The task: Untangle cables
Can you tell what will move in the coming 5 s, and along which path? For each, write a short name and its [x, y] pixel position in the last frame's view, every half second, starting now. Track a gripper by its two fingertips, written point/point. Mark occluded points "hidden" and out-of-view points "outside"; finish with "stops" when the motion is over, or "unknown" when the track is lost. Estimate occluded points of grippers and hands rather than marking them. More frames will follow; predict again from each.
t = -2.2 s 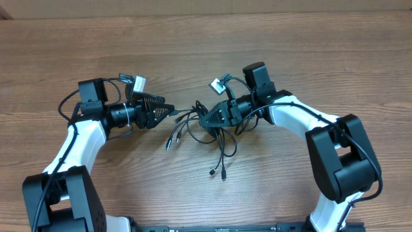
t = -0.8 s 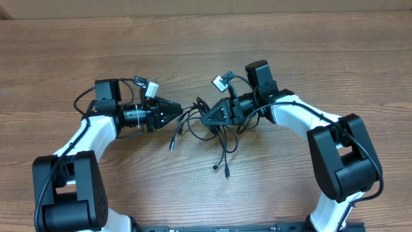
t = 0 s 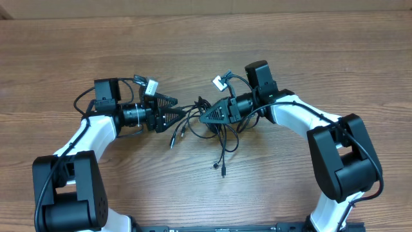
tangled black cable bundle: [207, 125] [211, 126] [212, 126] [210, 126] [209, 122] [212, 117] [213, 112] [211, 108] [210, 104] [208, 104] [205, 105]
robot's left gripper: [177, 102]/[184, 113] [175, 101]/[184, 111] [174, 101]/[184, 111] [174, 101]/[184, 110] [176, 104]/[182, 109] [176, 104]/[182, 109] [182, 106]/[185, 110] [185, 109]/[186, 109] [172, 106]/[172, 106] [152, 108]/[152, 108] [126, 118]/[126, 117]
robot's right gripper: [202, 119]/[202, 119] [203, 118]/[204, 118] [209, 119]/[209, 119] [204, 115]/[204, 115] [205, 115]/[205, 115] [212, 111]/[212, 111] [210, 101]/[210, 101] [210, 100]/[210, 100] [215, 96]/[215, 96] stops

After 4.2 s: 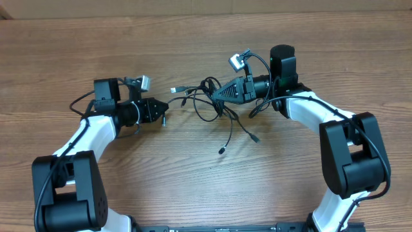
tangled black cable bundle: [209, 103] [207, 104] [204, 106] [202, 107] [203, 108] [203, 108] [203, 110] [203, 114] [203, 118] stops
robot's left gripper: [166, 106]/[166, 106] [142, 109]/[142, 109] [121, 120]/[121, 120] [115, 124]/[117, 121] [128, 112]/[136, 105] [182, 104]/[188, 108] [192, 106]/[197, 108] [176, 107]/[181, 106] [165, 107]/[169, 106] [171, 112]/[185, 109] [176, 113]/[193, 112]
robot's right gripper: [215, 96]/[215, 96] [215, 96]/[215, 96] [215, 96]/[215, 96] [215, 97]/[215, 97] [215, 97]/[215, 97] [215, 96]/[215, 96] [209, 100]/[209, 100] [208, 100]/[208, 100] [213, 108]/[213, 108] [211, 112]/[211, 112] [211, 113]/[212, 113]

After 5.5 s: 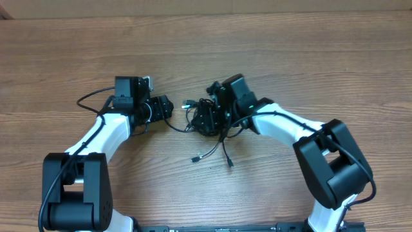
tangled black cable bundle: [200, 122] [197, 123] [196, 124] [198, 124] [205, 126] [214, 124] [214, 124] [207, 130] stops
robot's left gripper: [155, 111]/[172, 106] [157, 111]/[174, 106] [157, 112]/[176, 106] [166, 112]/[185, 107] [189, 110]/[212, 113] [182, 112]/[206, 115] [173, 110]/[195, 113] [163, 110]/[189, 111] [158, 113]/[186, 113] [173, 100]/[201, 102] [192, 110]/[220, 116]
robot's right gripper: [193, 123]/[205, 121] [178, 125]/[194, 119] [179, 133]/[199, 127] [204, 125]/[230, 123] [242, 117]/[269, 123] [253, 113]/[280, 121] [209, 117]/[233, 121] [178, 134]/[203, 130] [182, 124]/[208, 116] [239, 102]/[268, 107] [254, 107]/[283, 114]

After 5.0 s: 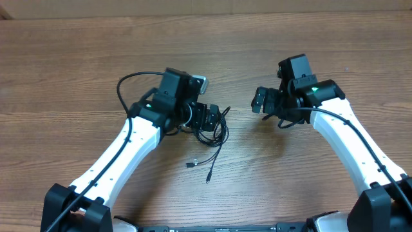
tangled black cable bundle: [206, 130] [205, 130] [205, 130] [205, 130] [205, 129] [205, 129] [204, 129] [201, 127] [194, 127] [191, 126] [191, 126]
robot's left gripper: [192, 110]/[220, 116] [202, 104]/[229, 113] [201, 105]/[227, 115] [192, 102]/[219, 112] [184, 101]/[210, 111] [180, 105]/[201, 111] [192, 108]/[206, 115] [191, 107]/[205, 114] [180, 105]/[191, 109] [173, 103]/[186, 106] [176, 103]/[189, 107]
robot's right gripper: [254, 107]/[283, 114] [247, 127]/[273, 134] [246, 130]/[271, 141] [242, 123]/[260, 131] [227, 126]/[240, 130] [227, 126]/[238, 129] [222, 129]/[231, 132] [224, 132]/[224, 132] [210, 140]/[210, 140] [211, 135]/[218, 137] [220, 137]/[230, 140]

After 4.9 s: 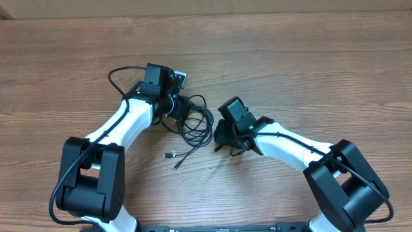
robot's left gripper: [175, 103]/[189, 107] [174, 103]/[188, 105] [177, 113]/[186, 114] [171, 109]/[178, 108] [173, 109]/[182, 107] [176, 109]/[185, 108] [176, 109]/[186, 108] [166, 108]/[177, 107] [164, 108]/[177, 107] [164, 108]/[176, 107] [167, 108]/[180, 107]
robot's right gripper: [217, 136]/[227, 138] [215, 126]/[229, 128] [214, 135]/[229, 135] [205, 121]/[220, 120] [207, 127]/[223, 125] [207, 125]/[222, 123] [209, 124]/[224, 122] [230, 125]/[246, 126] [239, 125]/[256, 127] [240, 128]/[262, 129] [216, 114]/[239, 112]

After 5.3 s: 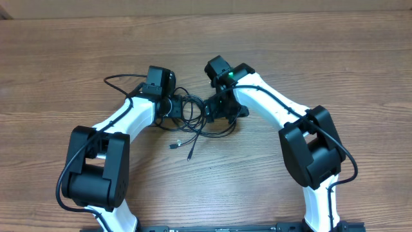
robot's right gripper: [210, 120]/[233, 116] [207, 119]/[229, 113] [209, 118]/[231, 113] [207, 112]/[230, 109] [226, 118]/[250, 115] [241, 119]/[265, 120] [238, 127]/[260, 129] [229, 139]/[250, 142] [209, 150]/[231, 150] [205, 144]/[229, 142] [216, 110]/[239, 112]

